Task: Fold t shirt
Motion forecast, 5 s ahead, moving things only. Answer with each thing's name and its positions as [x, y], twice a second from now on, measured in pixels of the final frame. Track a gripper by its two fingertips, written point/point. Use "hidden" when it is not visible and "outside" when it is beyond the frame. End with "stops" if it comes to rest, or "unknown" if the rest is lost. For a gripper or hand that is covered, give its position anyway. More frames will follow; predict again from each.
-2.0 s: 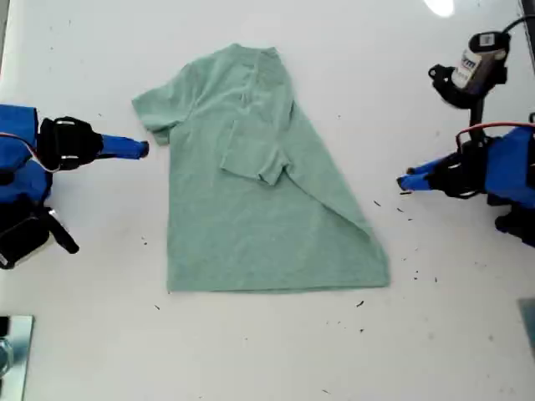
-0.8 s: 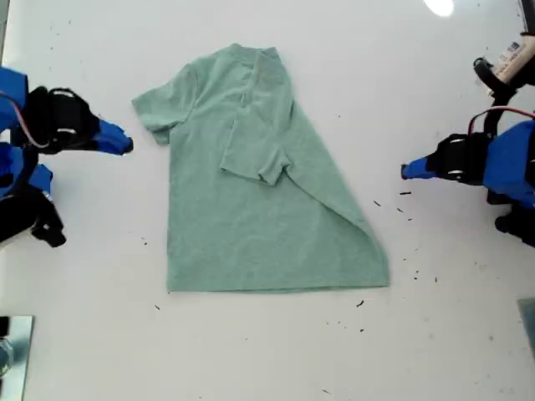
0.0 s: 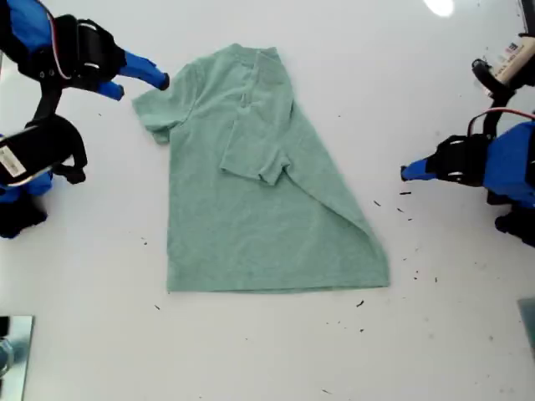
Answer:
green t-shirt: [253, 187] [253, 187] [252, 187] [250, 183] [262, 193] [267, 198] stops
robot's left gripper: [136, 94]/[163, 88] [148, 106]/[174, 102] [151, 125]/[165, 123] [178, 81]/[178, 80] [219, 94]/[220, 94] [278, 124]/[297, 128] [188, 71]/[200, 68] [146, 155]/[146, 155] stops
robot's right gripper: [412, 176]/[409, 176] [411, 178]/[409, 178] [411, 180]/[409, 180] [411, 180]/[409, 180] [411, 180]/[409, 180] [411, 183]/[409, 182] [411, 178]/[409, 178] [409, 171]/[407, 171] [406, 146]/[400, 148] [388, 161]/[361, 180] [391, 220]/[364, 238]

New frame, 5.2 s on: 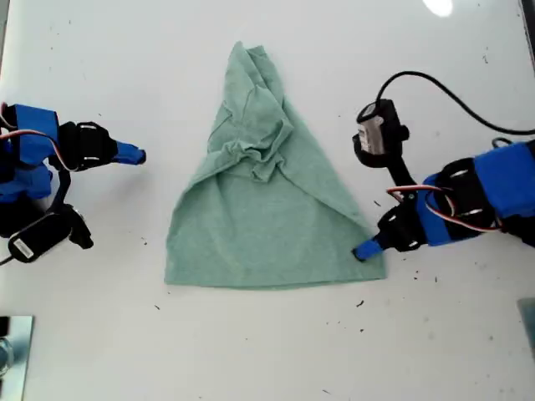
green t-shirt: [267, 198] [274, 199] [281, 195] [273, 192] [266, 189] stops
robot's left gripper: [145, 158]/[145, 158] [145, 158]/[145, 158] [145, 158]/[145, 158] [145, 158]/[145, 158] [145, 158]/[145, 158] [146, 157]/[146, 157] [140, 167]/[140, 167] [157, 202]/[162, 203] [173, 224]/[199, 229] [194, 255]/[204, 258] [184, 233]/[184, 233]
robot's right gripper: [389, 226]/[362, 243] [389, 225]/[388, 225] [385, 202]/[385, 202] [301, 218]/[301, 218] [273, 230]/[255, 255] [371, 164]/[366, 166] [405, 165]/[403, 166] [403, 164]/[401, 165] stops

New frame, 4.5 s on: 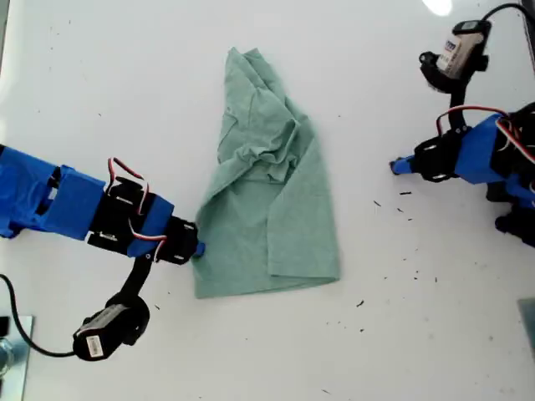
green t-shirt: [264, 189] [265, 185] [265, 182] [267, 179] [271, 176] [272, 175] [272, 175] [272, 175] [271, 188] [269, 211] [268, 234]
robot's left gripper: [195, 256]/[202, 258] [182, 228]/[182, 228] [223, 234]/[223, 234] [315, 237]/[332, 243] [255, 169]/[276, 173] [152, 190]/[152, 190] [149, 196]/[150, 196] [238, 247]/[265, 258] [243, 255]/[268, 266] [259, 259]/[260, 260] [256, 319]/[256, 320]
robot's right gripper: [402, 164]/[400, 165] [402, 163]/[399, 164] [401, 162]/[399, 163] [402, 162]/[399, 163] [401, 161]/[399, 162] [402, 161]/[400, 161] [394, 172]/[392, 173] [327, 233]/[297, 257] [319, 249]/[290, 267] [302, 257]/[300, 259] [287, 313]/[286, 316]

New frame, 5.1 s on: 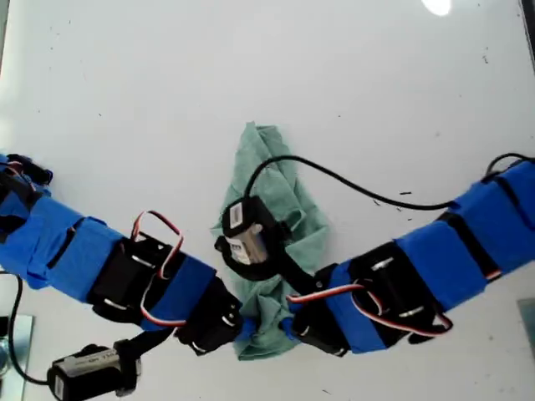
green t-shirt: [267, 240] [261, 181] [256, 143] [254, 137] [254, 137] [254, 137] [254, 137] [258, 124] [266, 102] [268, 78] [268, 76]
robot's left gripper: [253, 329]/[254, 330] [270, 237]/[271, 237] [236, 110]/[266, 107] [164, 79]/[179, 71] [146, 164]/[154, 159] [145, 167]/[145, 167] [145, 167]/[145, 167] [145, 167]/[145, 167] [145, 167]/[145, 167] [146, 171]/[149, 169] [146, 167]/[149, 166]
robot's right gripper: [287, 318]/[286, 321] [270, 206]/[269, 207] [335, 69]/[302, 69] [427, 87]/[402, 82] [417, 154]/[406, 153] [417, 157]/[415, 156] [327, 232]/[327, 234] [264, 265]/[263, 268] [267, 48]/[265, 48] outside [388, 119]/[386, 119]

